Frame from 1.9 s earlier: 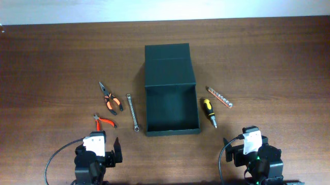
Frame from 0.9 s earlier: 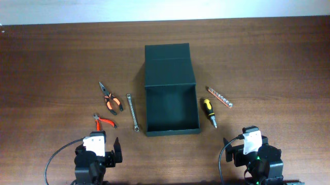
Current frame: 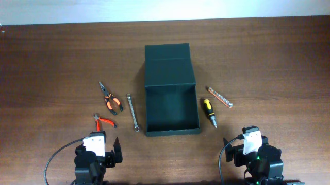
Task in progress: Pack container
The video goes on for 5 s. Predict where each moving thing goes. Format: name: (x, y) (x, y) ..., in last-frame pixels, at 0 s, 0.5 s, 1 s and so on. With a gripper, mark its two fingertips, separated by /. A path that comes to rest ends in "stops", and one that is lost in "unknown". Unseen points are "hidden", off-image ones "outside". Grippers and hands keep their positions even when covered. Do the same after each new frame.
orange socket rail: (220, 97) (220, 97) (220, 97) (220, 97) (220, 97) (220, 97) (220, 97) (220, 98) (223, 92) (207, 86) (173, 96)
robot's right gripper: (225, 140)/(250, 134) (228, 124)/(255, 118) (228, 97)/(255, 91) (221, 94)/(245, 89) (224, 103)/(245, 92) (219, 109)/(238, 98) (217, 106)/(233, 96) (218, 104)/(230, 97) (223, 101)/(225, 100) (213, 83)/(214, 82) (176, 100)/(177, 99)

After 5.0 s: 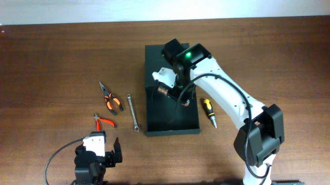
orange socket rail: (173, 96) (171, 105) (172, 109) stops
yellow and black screwdriver: (210, 112) (210, 112) (210, 112) (210, 112) (210, 112) (210, 112) (210, 112) (210, 112) (211, 107) (212, 102) (210, 98)
robot's right gripper: (176, 100)/(177, 99) (173, 109)/(174, 107) (172, 114)/(176, 108) (159, 102)/(172, 83) (196, 84)/(223, 77) (211, 96)/(237, 95) (204, 108)/(228, 105) (200, 110)/(223, 107) (204, 111)/(216, 110) (209, 112)/(214, 111) (202, 88)/(207, 86)

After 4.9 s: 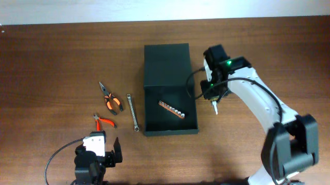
yellow and black screwdriver: (212, 98) (200, 100) (188, 103) (178, 105) stops
robot's left gripper: (91, 141)/(117, 139) (91, 141)/(117, 139) (91, 141)/(117, 139) (91, 141)/(117, 139) (91, 141)/(117, 139) (91, 141)/(117, 139) (91, 141)/(117, 139) (91, 141)/(117, 139) (91, 141)/(117, 139) (91, 141)/(117, 139) (81, 96)/(112, 98)
robot's right gripper: (207, 93)/(212, 92) (175, 95)/(178, 91) (174, 103)/(176, 98) (174, 108)/(177, 102) (169, 113)/(180, 95) (185, 88)/(205, 65) (223, 129)/(249, 109) (229, 150)/(257, 133) stops

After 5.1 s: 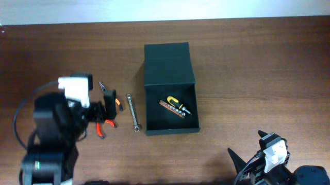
dark green box with lid: (170, 90) (170, 90) (170, 90) (170, 90) (170, 90) (170, 90) (174, 89) (178, 88) stops
orange socket rail: (172, 109) (172, 109) (172, 109) (172, 109) (172, 109) (172, 109) (177, 108) (182, 107) stops
yellow and black screwdriver: (178, 104) (178, 104) (178, 104) (178, 104) (178, 104) (178, 104) (185, 100) (191, 97) (193, 95) stops
silver wrench: (133, 113) (133, 113) (133, 113) (133, 113) (133, 113) (133, 113) (137, 110) (141, 108) stops
robot's left gripper: (83, 89)/(114, 91) (94, 91)/(117, 79) (104, 97)/(122, 81) (112, 100)/(127, 83) (116, 107)/(131, 91) (118, 112)/(130, 95) (121, 105)/(124, 101) (122, 102)/(123, 101) (121, 97)/(122, 96) (142, 84)/(143, 83) (189, 95)/(190, 94)

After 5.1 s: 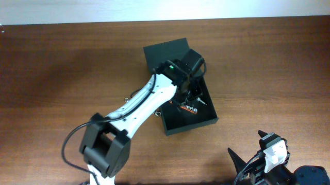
silver wrench: (143, 107) (143, 107) (143, 107) (143, 107) (143, 107) (143, 107) (143, 107) (141, 105) (137, 103) (133, 100) (165, 95)
robot's left gripper: (191, 99)/(193, 99) (196, 112)/(197, 112) (187, 119)/(190, 119) (183, 117)/(194, 114) (137, 90)/(161, 74) (128, 110)/(142, 89) (132, 116)/(140, 97) (140, 109)/(142, 103) (141, 106)/(142, 105) (127, 98)/(127, 97) (146, 80)/(146, 79)

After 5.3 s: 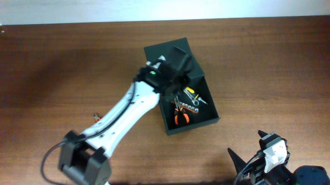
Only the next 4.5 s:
silver wrench: (186, 91) (188, 102) (186, 107) stops
robot's left gripper: (179, 84)/(180, 83) (185, 98)/(185, 97) (181, 103)/(186, 99) (176, 101)/(184, 93) (118, 113)/(135, 89) (99, 139)/(111, 114) (104, 133)/(115, 112) (103, 130)/(114, 111) (106, 127)/(115, 113) (111, 121)/(112, 119)

